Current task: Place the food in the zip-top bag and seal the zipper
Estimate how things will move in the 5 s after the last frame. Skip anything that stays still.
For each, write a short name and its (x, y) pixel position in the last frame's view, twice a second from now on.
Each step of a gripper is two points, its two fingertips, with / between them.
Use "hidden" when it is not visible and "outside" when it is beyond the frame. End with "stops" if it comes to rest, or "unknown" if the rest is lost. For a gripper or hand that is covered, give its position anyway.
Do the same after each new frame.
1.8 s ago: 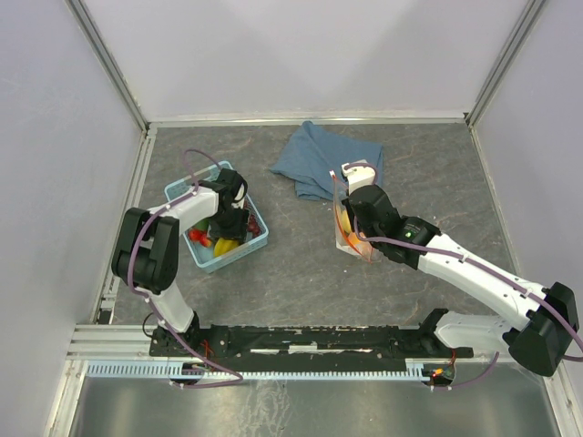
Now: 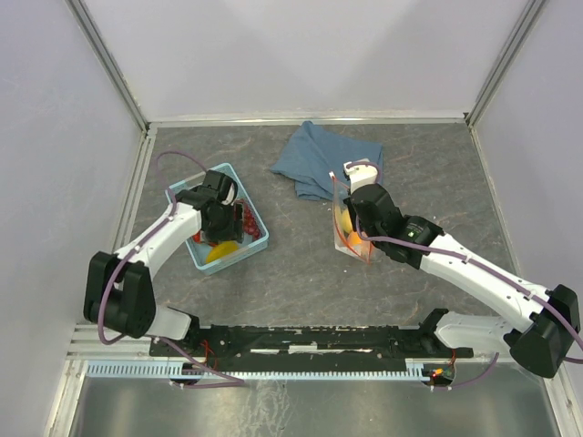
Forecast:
light blue plastic basket: (217, 219) (223, 215) (232, 208) (228, 208) (232, 211) stops
yellow starfruit: (221, 250) (235, 244) (250, 232) (251, 233) (256, 236) (254, 238) (254, 240) (255, 239) (252, 235) (251, 223) (252, 215)
bunch of red grapes: (249, 219) (255, 212) (256, 200) (261, 202) (265, 203) (267, 205) (268, 207) (268, 208) (265, 206) stops
red berry cluster with green leaves: (206, 231) (219, 225) (224, 217) (226, 222) (228, 226) stops
clear zip-top bag with orange zipper: (353, 223) (355, 223) (356, 223) (356, 223) (356, 223) (356, 223) (356, 223) (356, 223) (354, 223) (348, 223) (341, 223)
robot's left gripper: (219, 242)/(241, 241) (251, 217)/(271, 217) (253, 199)/(273, 199) (242, 226)/(262, 228) (247, 231)/(268, 232) (247, 237)/(267, 238) (249, 237)/(265, 238) (251, 231)/(268, 232) (246, 219)/(263, 218) (241, 207)/(257, 203) (238, 194)/(253, 188)
robot's right gripper: (356, 206)/(356, 206) (358, 208)/(358, 208) (358, 208)/(358, 208) (358, 209)/(358, 209) (358, 209)/(358, 209) (358, 208)/(358, 208) (358, 208)/(358, 208) (358, 209)/(358, 209) (359, 208)/(359, 208) (353, 203)/(353, 203) (339, 202)/(339, 202)

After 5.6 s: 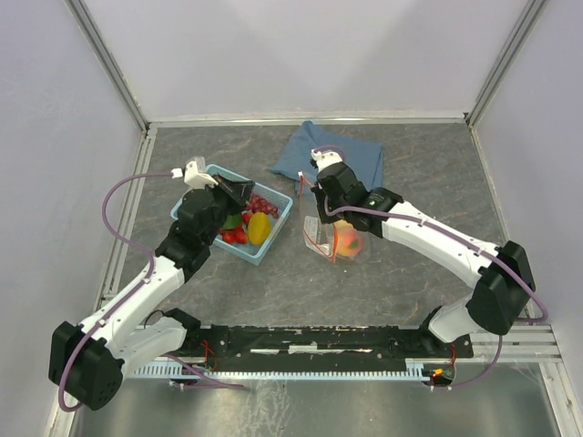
yellow starfruit: (259, 229) (266, 226) (267, 226) (267, 226) (268, 226) (266, 228) (267, 223) (268, 220) stops
robot's left gripper: (251, 182)/(252, 182) (241, 200)/(261, 193) (255, 212)/(276, 212) (256, 225)/(277, 225) (262, 227)/(280, 226) (260, 226)/(275, 226) (259, 221)/(267, 220) (256, 211)/(277, 211) (260, 216)/(279, 223) (265, 222)/(283, 230) (268, 218)/(286, 225)

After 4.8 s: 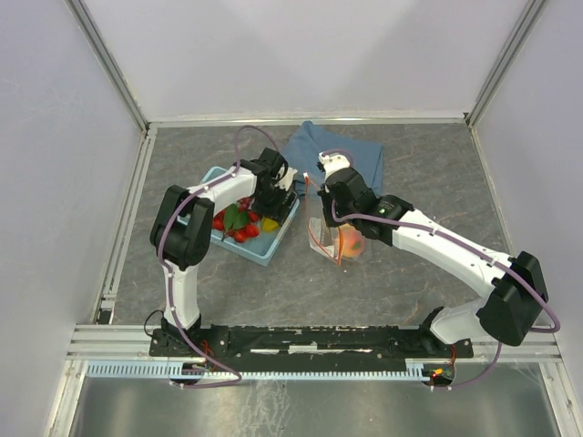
yellow starfruit: (271, 220) (270, 219) (265, 221) (260, 215) (275, 204) (300, 216) (301, 218) (303, 222) (308, 226) (314, 231) (319, 235)
orange peach: (352, 243) (352, 243) (352, 243) (352, 243) (351, 243) (348, 243) (341, 245) stops
robot's left gripper: (267, 220)/(285, 228) (270, 214)/(287, 220) (260, 220)/(280, 223) (254, 208)/(274, 208) (268, 204)/(287, 205) (300, 217)/(316, 219) (296, 216)/(314, 214) (294, 219)/(313, 217) (293, 219)/(316, 217) (282, 217)/(306, 214) (279, 230)/(294, 229)

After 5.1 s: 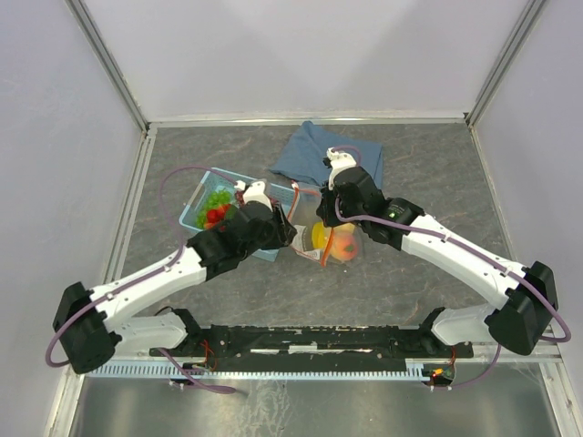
yellow starfruit: (320, 236) (326, 233) (332, 231) (336, 234) (340, 236) (343, 237) (347, 236) (353, 236) (356, 237) stops
clear zip-top bag with orange zipper: (327, 228) (333, 228) (339, 228) (344, 228) (348, 229) (352, 229) (358, 228) (364, 227) (368, 227) stops
orange peach: (343, 247) (343, 251) (343, 256) (350, 254) (358, 253) (362, 252) (367, 250) (374, 248) (378, 247) stops
round yellow fruit: (343, 229) (342, 229) (340, 228) (346, 225) (352, 222) (355, 220) (357, 220) (361, 219) stops
robot's left gripper: (283, 232)/(295, 230) (308, 204)/(308, 204) (317, 214)/(317, 214) (339, 224)/(339, 224) (331, 219)/(331, 219) (317, 215)/(329, 218) (283, 204)/(305, 205) (220, 212)/(246, 207) (209, 224)/(234, 217) (227, 204)/(248, 194) (242, 202)/(257, 190)
robot's right gripper: (318, 211)/(318, 211) (344, 204)/(344, 204) (366, 203)/(366, 203) (377, 206)/(377, 206) (385, 199)/(385, 199) stops

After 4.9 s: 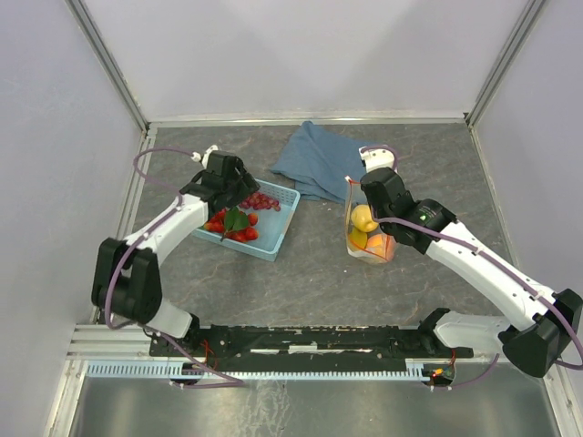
yellow starfruit: (358, 238) (359, 238) (358, 238) (358, 238) (357, 238) (356, 239) (355, 239) (354, 239) (348, 241) (340, 241) (337, 241)
bunch of red grapes: (258, 199) (260, 200) (259, 200) (258, 198) (271, 187) (304, 190) (340, 203) (349, 215) (351, 216) (349, 211) (349, 211)
clear zip-top bag with orange zipper: (370, 226) (371, 226) (371, 226) (370, 226) (369, 227) (368, 227) (366, 228) (363, 229) (359, 230) (351, 231) (349, 231)
orange peach: (380, 247) (381, 247) (381, 247) (380, 247) (379, 248) (378, 249) (377, 251) (376, 252) (373, 253) (362, 256) (357, 257)
round yellow fruit: (364, 218) (364, 218) (364, 218) (364, 218) (364, 218) (364, 218) (364, 219) (363, 221) (358, 225) (350, 227) (347, 228)
robot's left gripper: (241, 198)/(257, 186) (244, 203)/(259, 193) (252, 198)/(255, 196) (251, 192)/(251, 192) (258, 181)/(258, 181) (303, 191)/(303, 191) (340, 203)/(340, 203) (347, 216)/(347, 216) (351, 217)/(351, 217) (348, 209)/(348, 209) (337, 203)/(351, 204)
robot's right gripper: (383, 198)/(383, 198) (381, 199)/(381, 199) (380, 200)/(380, 200) (382, 201)/(382, 201) (382, 201)/(382, 201) (378, 202)/(378, 202) (373, 205)/(373, 205) (369, 207)/(369, 207) (361, 208)/(361, 208) (355, 210)/(355, 210) (355, 210)/(355, 210)

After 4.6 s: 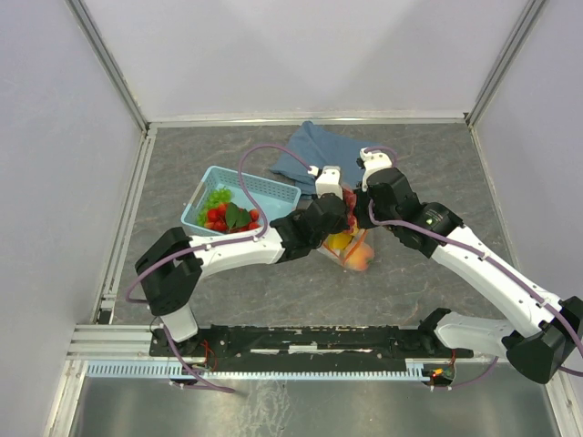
bunch of red grapes: (349, 209) (350, 212) (350, 214) (351, 217) (352, 219) (353, 221) (353, 221) (355, 220) (358, 219) stops
red berry cluster with green leaves: (232, 219) (232, 219) (232, 219) (232, 219) (232, 219) (232, 219) (232, 219) (233, 221) (233, 221) (239, 223) (248, 225)
robot's left gripper: (347, 207)/(347, 207) (334, 202)/(351, 202) (327, 198)/(346, 199) (306, 209)/(325, 211) (333, 216)/(333, 216) (336, 210)/(336, 210) (319, 204)/(333, 207) (264, 194)/(284, 192) (205, 201)/(225, 192) (213, 213)/(231, 206) (212, 200)/(232, 195)
robot's right gripper: (354, 211)/(354, 211) (356, 210)/(356, 210) (360, 207)/(360, 207) (363, 206)/(363, 206) (373, 204)/(373, 204) (378, 200)/(378, 200) (371, 199)/(371, 199) stops

